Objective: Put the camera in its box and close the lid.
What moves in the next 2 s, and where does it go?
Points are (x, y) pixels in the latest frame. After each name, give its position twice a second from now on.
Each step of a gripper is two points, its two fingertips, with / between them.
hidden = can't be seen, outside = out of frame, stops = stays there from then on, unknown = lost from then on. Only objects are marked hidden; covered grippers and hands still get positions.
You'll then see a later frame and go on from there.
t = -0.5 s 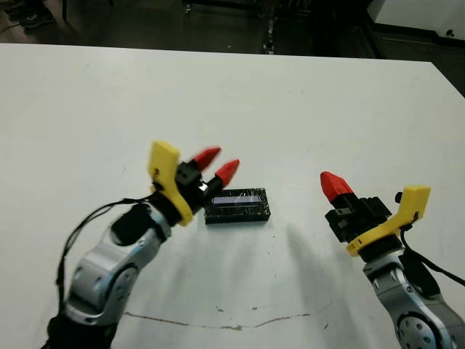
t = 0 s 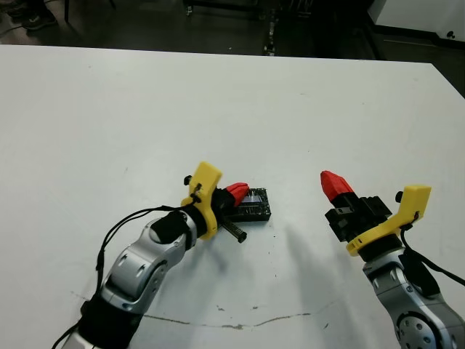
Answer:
left gripper: (246, 184)/(248, 188) (243, 189)/(244, 193) (188, 171)/(191, 173) (134, 152)/(138, 154) (101, 141)/(106, 142)
right gripper: (322, 173)/(325, 171) (323, 172)/(326, 170) (334, 165)/(338, 163) (345, 158)/(349, 156) (352, 153)/(356, 152)

